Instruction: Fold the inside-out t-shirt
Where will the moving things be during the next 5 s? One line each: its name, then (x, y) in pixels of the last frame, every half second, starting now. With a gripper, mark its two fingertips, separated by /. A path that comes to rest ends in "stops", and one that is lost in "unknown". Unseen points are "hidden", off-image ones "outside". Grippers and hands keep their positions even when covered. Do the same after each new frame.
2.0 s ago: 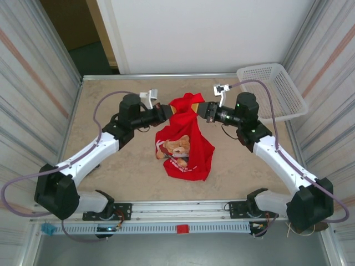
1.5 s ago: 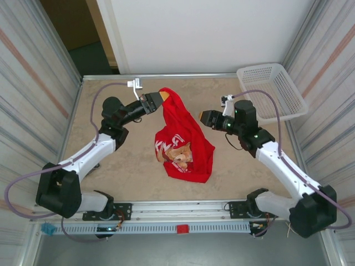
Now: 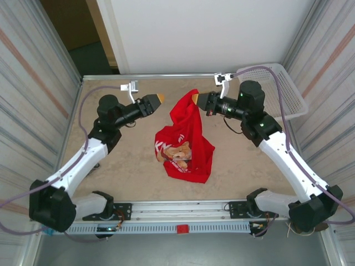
robot's left gripper: (160, 100)/(164, 98) (180, 112)/(185, 114) (179, 109)/(187, 113) (186, 104)/(186, 105) (175, 90)/(175, 90) (175, 109)/(183, 110) (182, 113)/(193, 115) (170, 100)/(180, 101) (177, 107)/(188, 111) (181, 104)/(181, 104) (184, 99)/(184, 99)
robot's right gripper: (193, 96)/(193, 96) (192, 98)/(192, 98) (192, 98)/(192, 98) (192, 99)/(192, 99) (196, 97)/(196, 97) (198, 97)/(198, 97) (194, 101)/(194, 101) (194, 102)/(194, 102) (194, 102)/(194, 102) (200, 104)/(200, 104) (198, 106)/(205, 109)

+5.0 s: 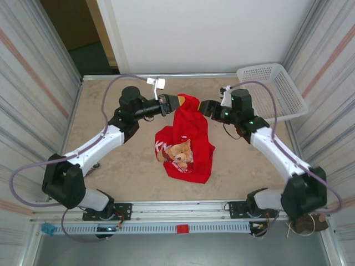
red t-shirt: (186, 142) (186, 142) (186, 142) (185, 141) (185, 141) (185, 141) (180, 122) (189, 96) (187, 151) stops
robot's left gripper: (184, 100)/(184, 100) (185, 100)/(185, 100) (185, 101)/(185, 101) (175, 99)/(177, 99) (164, 103)/(171, 105) (189, 114)/(197, 116) (181, 80)/(181, 80) (194, 61)/(194, 61) (138, 107)/(144, 102) (157, 135)/(168, 132) (163, 163)/(175, 161)
robot's right gripper: (199, 106)/(206, 109) (197, 114)/(204, 120) (192, 109)/(195, 114) (194, 108)/(194, 108) (194, 105)/(194, 105) (189, 97)/(190, 97) (217, 103)/(225, 108) (223, 94)/(233, 96) (222, 113)/(232, 118) (189, 119)/(201, 120) (181, 135)/(182, 135)

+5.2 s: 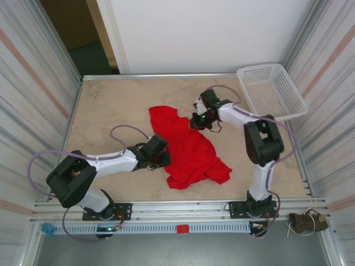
red t-shirt: (189, 150) (171, 130) (180, 134) (185, 136) (183, 136) (182, 135) (180, 134) (183, 139) (187, 143) (188, 143) (189, 138)
robot's left gripper: (168, 160)/(169, 160) (155, 116)/(155, 116) (141, 120)/(156, 118) (176, 140)/(192, 149) (194, 133)/(194, 133) (184, 109)/(184, 109) (181, 111)/(181, 111) (163, 110)/(170, 108) (172, 133)/(185, 135) (163, 148)/(180, 149) (175, 149)/(175, 149)
robot's right gripper: (190, 127)/(191, 127) (202, 118)/(202, 118) (194, 108)/(207, 112) (215, 137)/(228, 142) (223, 133)/(235, 140) (197, 138)/(207, 141) (187, 129)/(187, 129) (202, 138)/(202, 138) (207, 139)/(217, 142) (213, 151)/(225, 155) (218, 148)/(218, 148)

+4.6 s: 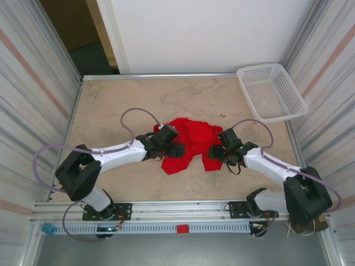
red t-shirt: (188, 143) (190, 136) (176, 90) (200, 126) (201, 115) (195, 112) (187, 112) (187, 134) (188, 135) (190, 137) (186, 138)
robot's left gripper: (165, 149)/(182, 150) (171, 141)/(171, 141) (127, 86)/(131, 85) (125, 105)/(138, 101) (174, 130)/(188, 134) (202, 120)/(208, 123) (164, 81)/(165, 81) (162, 94)/(169, 93) (150, 122)/(161, 120) (141, 133)/(153, 129) (154, 137)/(168, 137)
robot's right gripper: (212, 154)/(224, 157) (223, 134)/(223, 134) (248, 84)/(249, 84) (237, 92)/(237, 92) (227, 76)/(227, 76) (225, 66)/(225, 66) (253, 61)/(253, 61) (239, 101)/(242, 104) (189, 117)/(200, 119) (177, 143)/(179, 142) (180, 124)/(180, 124)

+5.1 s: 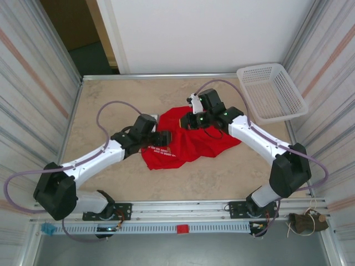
robot's left gripper: (155, 136)/(169, 136) (163, 128)/(177, 131) (170, 130)/(170, 130) (176, 120)/(176, 120) (179, 123)/(179, 123) (175, 123)/(175, 123) (167, 127)/(174, 126) (157, 117)/(168, 121) (173, 117)/(184, 123) (173, 115)/(174, 115) (173, 117)/(174, 117)
robot's right gripper: (180, 124)/(180, 124) (181, 128)/(181, 128) (184, 127)/(184, 127) (192, 122)/(203, 124) (182, 129)/(196, 129) (186, 122)/(186, 122) (187, 116)/(187, 116) (188, 115)/(189, 115) (187, 117)/(188, 117) (196, 114)/(205, 118) (182, 125)/(197, 126)

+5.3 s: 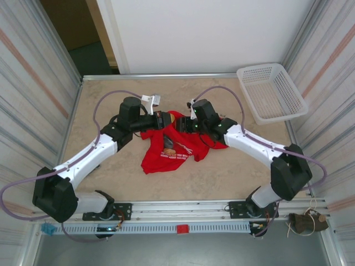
robot's left gripper: (174, 118)/(174, 118) (165, 117)/(166, 117) (153, 116)/(163, 116) (175, 123)/(182, 124) (182, 104)/(182, 104) (181, 100)/(181, 100) (181, 100)/(181, 100) (161, 105)/(173, 106) (168, 107)/(179, 109) (189, 117)/(189, 117) (173, 108)/(173, 108)
robot's right gripper: (178, 124)/(185, 124) (183, 119)/(183, 119) (186, 118)/(186, 118) (186, 118)/(186, 118) (194, 113)/(199, 115) (182, 117)/(195, 116) (184, 109)/(184, 109) (192, 112)/(192, 112) (189, 117)/(189, 117) (189, 118)/(189, 118) (194, 127)/(201, 127)

